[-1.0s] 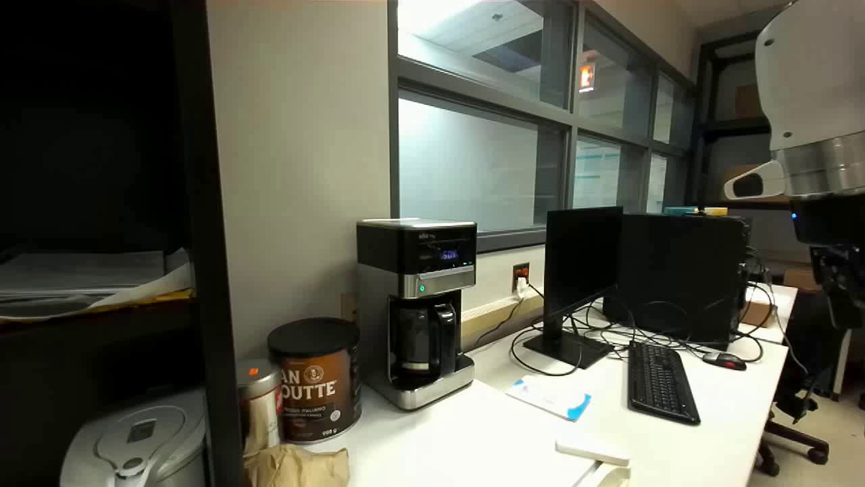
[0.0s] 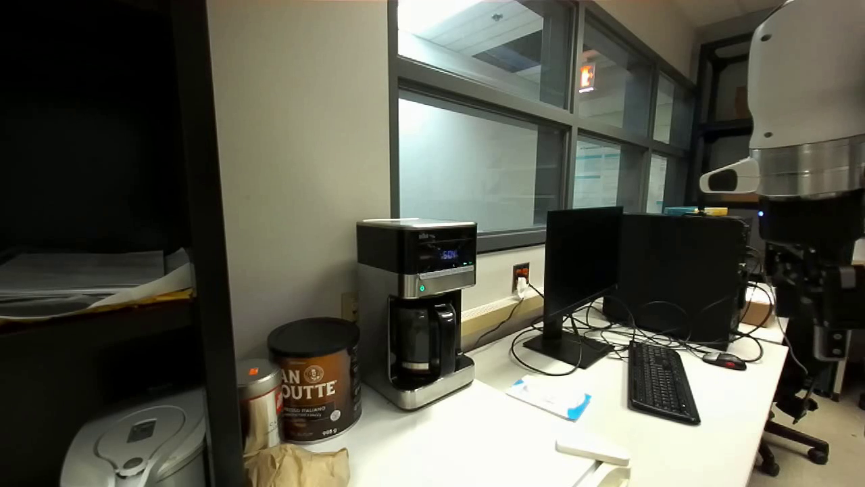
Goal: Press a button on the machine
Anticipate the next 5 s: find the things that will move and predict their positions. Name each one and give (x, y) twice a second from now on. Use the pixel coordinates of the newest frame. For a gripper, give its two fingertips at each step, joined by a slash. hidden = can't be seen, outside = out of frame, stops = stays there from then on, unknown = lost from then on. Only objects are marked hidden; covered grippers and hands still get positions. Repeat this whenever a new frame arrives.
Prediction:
gripper: (788, 317)/(826, 356) (652, 285)/(677, 319) (570, 284)/(581, 300) (529, 289)/(530, 290) (507, 271)/(508, 272) (493, 269)/(493, 269) (484, 270)/(484, 271) (480, 267)/(480, 268) (476, 269)/(476, 269) stops

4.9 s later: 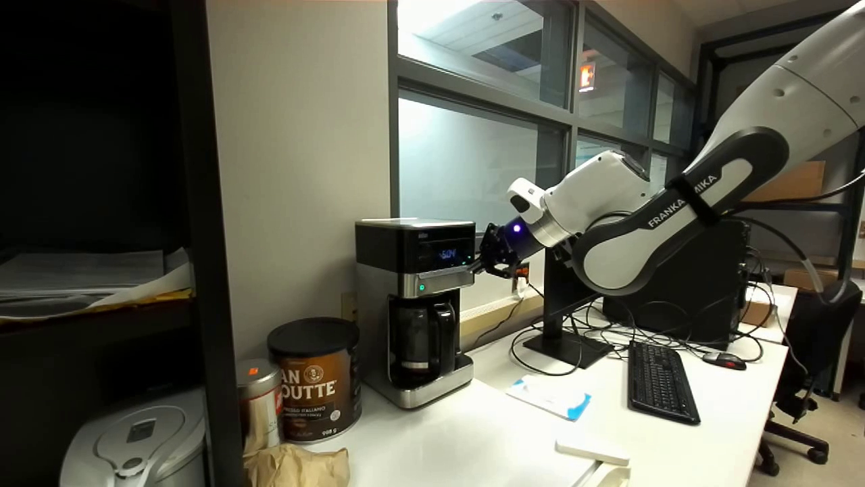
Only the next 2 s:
gripper: (472, 270)/(472, 271) (468, 271)/(468, 271) (463, 277)/(463, 278) (464, 288)/(464, 288) (487, 299)/(488, 299)

